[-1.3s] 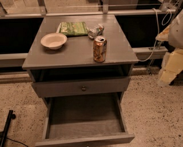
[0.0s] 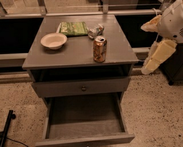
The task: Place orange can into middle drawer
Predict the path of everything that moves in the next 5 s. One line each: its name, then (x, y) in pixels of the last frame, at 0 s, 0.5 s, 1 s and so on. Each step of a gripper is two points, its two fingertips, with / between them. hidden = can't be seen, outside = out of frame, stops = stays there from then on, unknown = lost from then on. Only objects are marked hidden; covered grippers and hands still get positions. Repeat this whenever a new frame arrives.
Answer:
orange soda can: (100, 49) (100, 49) (100, 49) (100, 49) (100, 49) (100, 49) (100, 49) (99, 49) (97, 50) (96, 50) (96, 51)
robot gripper: (144, 72)/(142, 28) (135, 64)/(136, 24) (127, 57)/(130, 20) (118, 54)/(124, 20) (110, 59)/(115, 29) (102, 64)/(106, 38) (97, 65)/(101, 39) (94, 64)/(98, 38) (91, 59)/(95, 41) (92, 57)/(95, 42) (91, 58)/(95, 44)

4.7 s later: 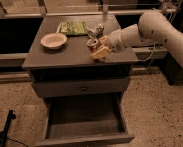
orange soda can: (96, 50) (97, 54) (98, 62) (110, 72) (115, 76) (116, 87) (118, 101) (116, 105) (111, 109) (108, 110) (107, 111)
robot gripper: (92, 57)/(95, 43) (92, 61)/(95, 46) (95, 71)/(97, 52) (107, 82)/(108, 63) (112, 86)/(113, 68) (111, 96)/(114, 80) (112, 108)/(116, 95) (110, 112)/(114, 100) (105, 116)/(109, 104) (103, 117)/(106, 105) (102, 117)/(105, 103)

